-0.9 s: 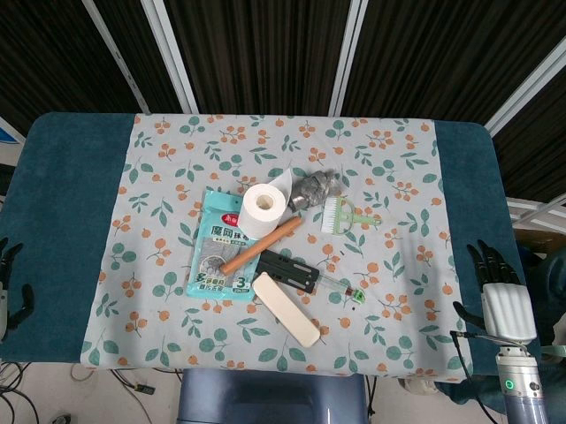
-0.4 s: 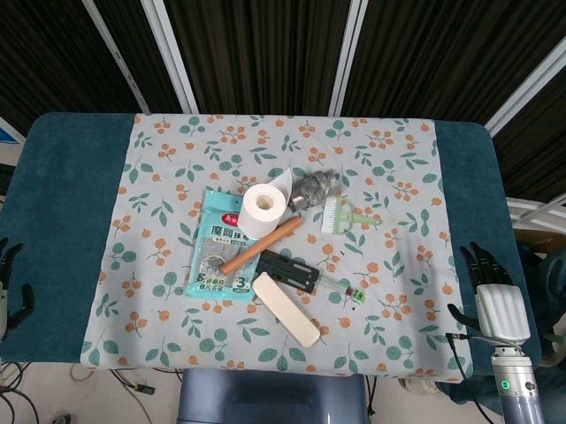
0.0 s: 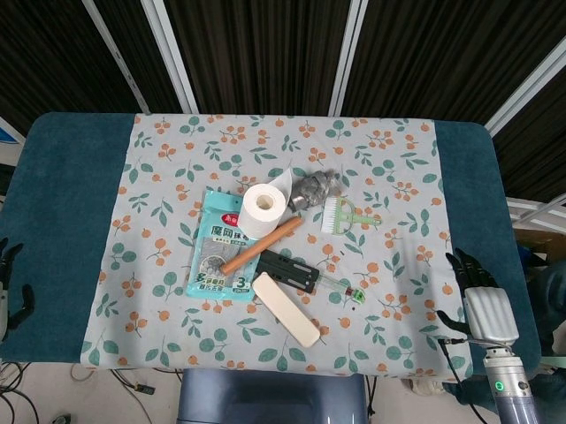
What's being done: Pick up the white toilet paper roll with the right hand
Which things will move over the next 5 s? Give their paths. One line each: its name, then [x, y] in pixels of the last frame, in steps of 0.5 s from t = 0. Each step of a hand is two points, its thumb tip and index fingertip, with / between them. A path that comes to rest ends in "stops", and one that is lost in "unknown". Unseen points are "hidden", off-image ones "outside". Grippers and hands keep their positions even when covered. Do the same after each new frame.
white toilet paper roll: [262, 211] [262, 211] [262, 211] [262, 211] [262, 211] [262, 211] [260, 210] [260, 210] [259, 211] [264, 204] [302, 170]
right robot hand: [438, 312]/[447, 254] [409, 308]/[408, 248] [356, 276]/[349, 217] [320, 241]/[312, 183] [291, 239]/[275, 184] [269, 238]/[245, 186] [261, 229]/[240, 178] [263, 228]/[241, 178] [261, 225]/[245, 183] [265, 215]/[253, 178] [306, 182]/[306, 139]

